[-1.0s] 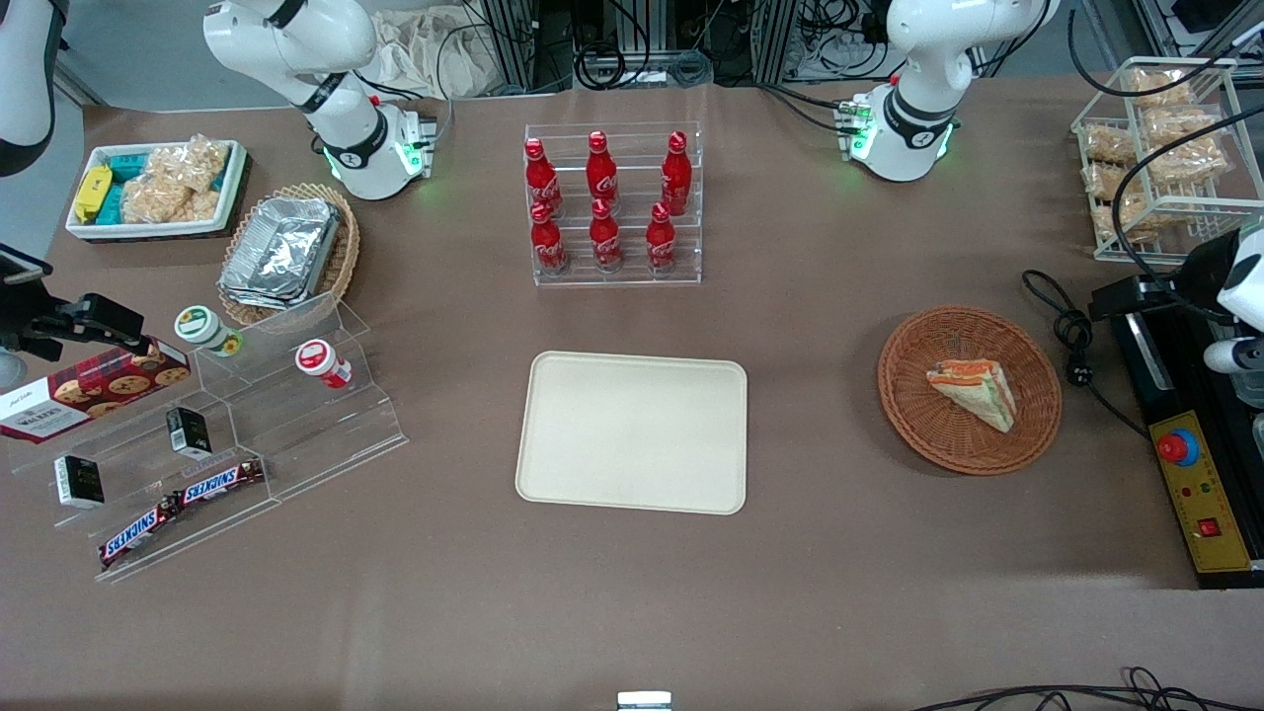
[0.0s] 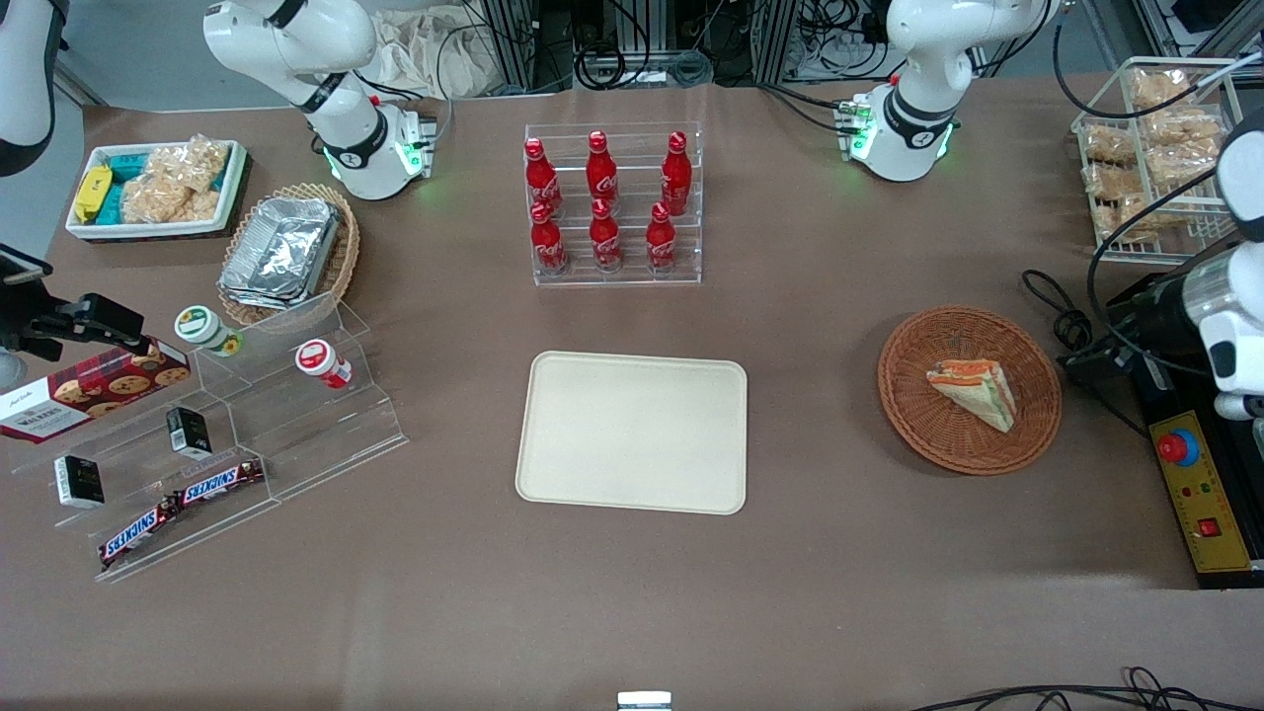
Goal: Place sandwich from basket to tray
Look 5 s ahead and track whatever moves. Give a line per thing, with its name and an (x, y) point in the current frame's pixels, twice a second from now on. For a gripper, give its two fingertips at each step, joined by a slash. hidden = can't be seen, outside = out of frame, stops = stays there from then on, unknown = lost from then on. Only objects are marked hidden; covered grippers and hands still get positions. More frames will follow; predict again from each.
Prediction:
triangular sandwich: (976, 389) (976, 389) (976, 389) (977, 389) (980, 388) (983, 387) (927, 399) (862, 413) (796, 427) (717, 438) hidden
gripper: (1071, 377)/(1113, 329) (1043, 410)/(1045, 351) (1005, 400)/(1004, 347) (994, 398)/(999, 346) (988, 393)/(991, 364) (997, 388)/(998, 375) (1052, 408)/(1052, 396) (952, 412)/(956, 400) (800, 413)/(810, 406) (723, 431)/(733, 427) (712, 430)/(733, 422)

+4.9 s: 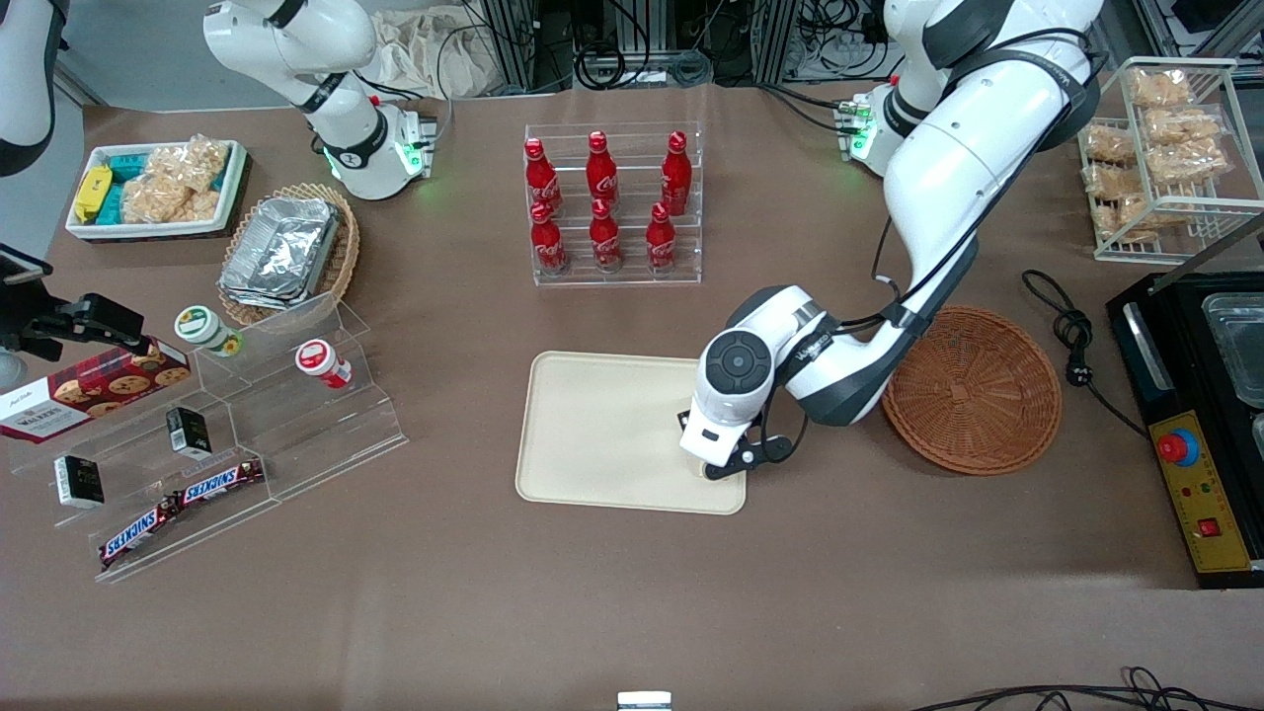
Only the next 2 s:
gripper: (715, 428)/(730, 423) (708, 450)/(758, 430) (794, 454)/(848, 423) (880, 430)/(936, 396) (970, 370)/(1033, 344)

